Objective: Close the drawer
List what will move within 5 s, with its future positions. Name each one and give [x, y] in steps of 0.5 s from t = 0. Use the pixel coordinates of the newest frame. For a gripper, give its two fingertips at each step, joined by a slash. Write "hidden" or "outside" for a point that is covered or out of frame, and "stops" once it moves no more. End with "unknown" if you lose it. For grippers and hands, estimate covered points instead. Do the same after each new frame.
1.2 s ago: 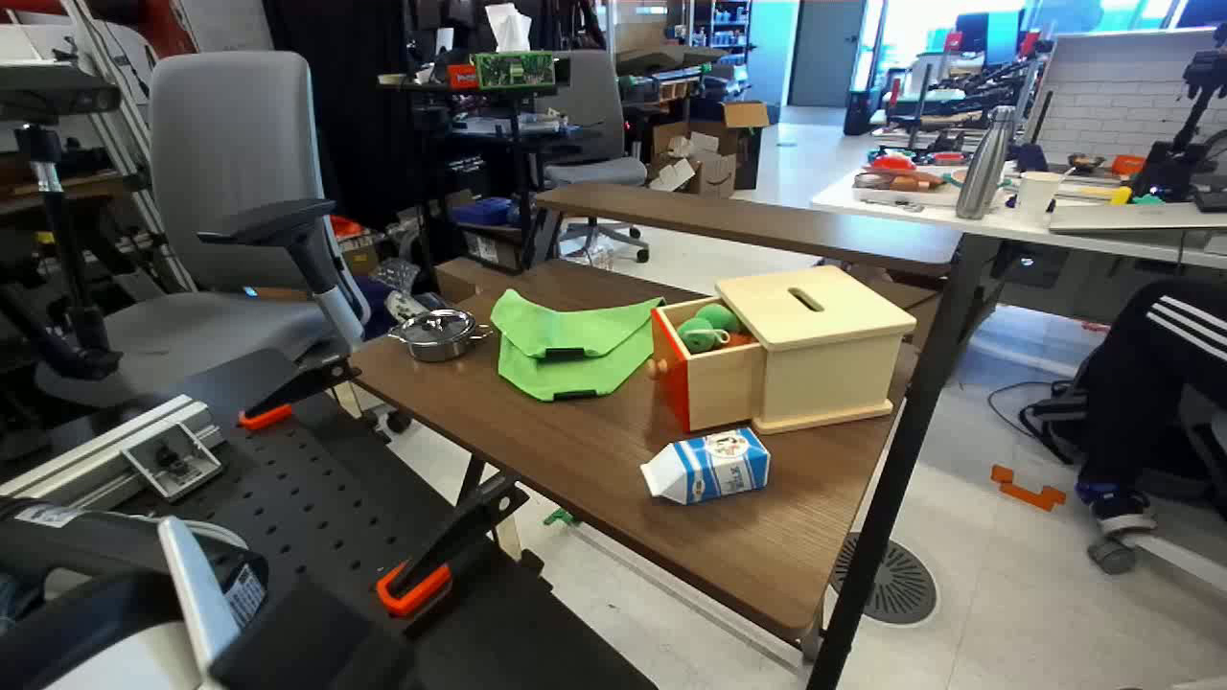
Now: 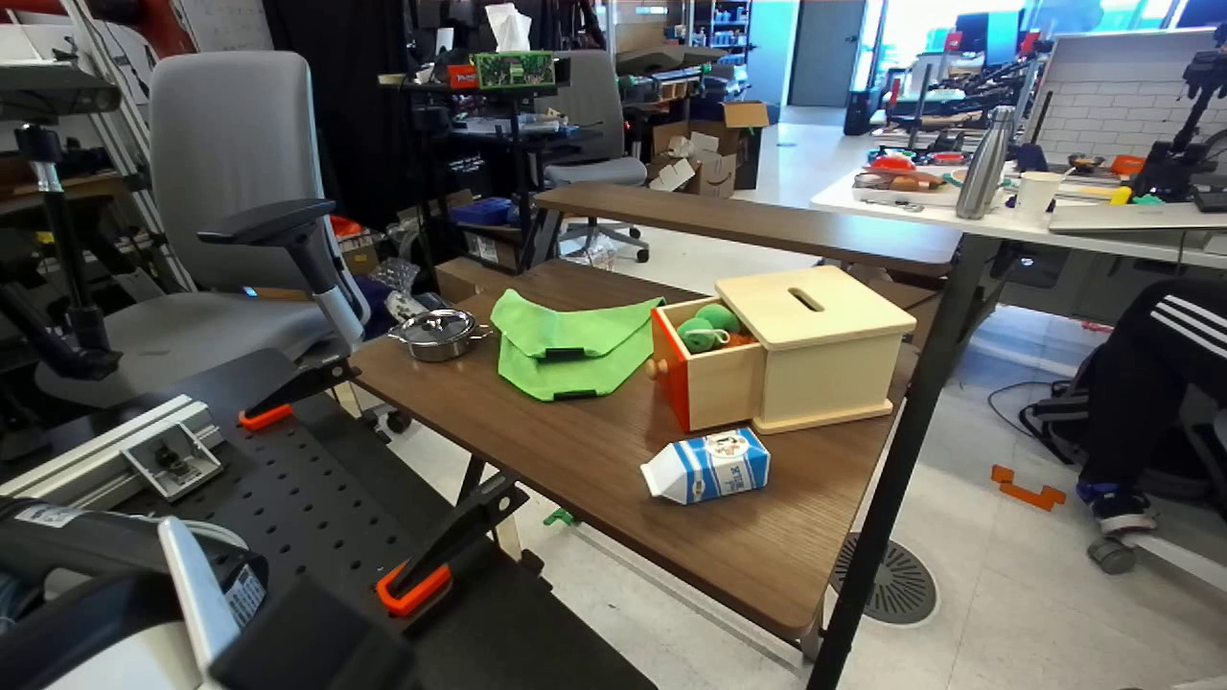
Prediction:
gripper: outside outside [376, 43]/[377, 33] [450, 221]/[448, 188] [505, 319]/[502, 282] [573, 369]/[565, 331] [607, 390]/[600, 350] [640, 390]/[630, 350] [654, 386]/[639, 346] [673, 380]/[653, 340] [689, 377]/[668, 337]

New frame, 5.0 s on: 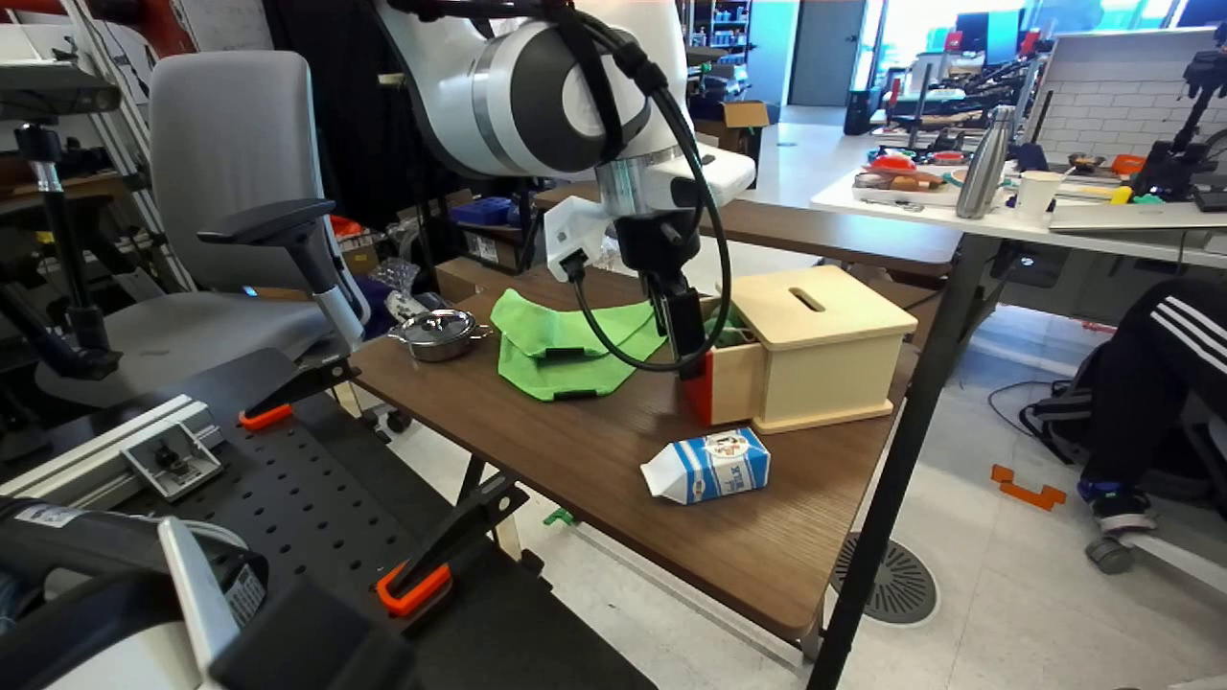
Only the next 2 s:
wooden drawer with red front: [740, 358] [772, 354] [790, 351] stops
gripper: [689, 377]/[668, 337] [724, 378]/[702, 336] [750, 375]/[726, 333] [751, 374]/[727, 331] [734, 322]/[705, 280]

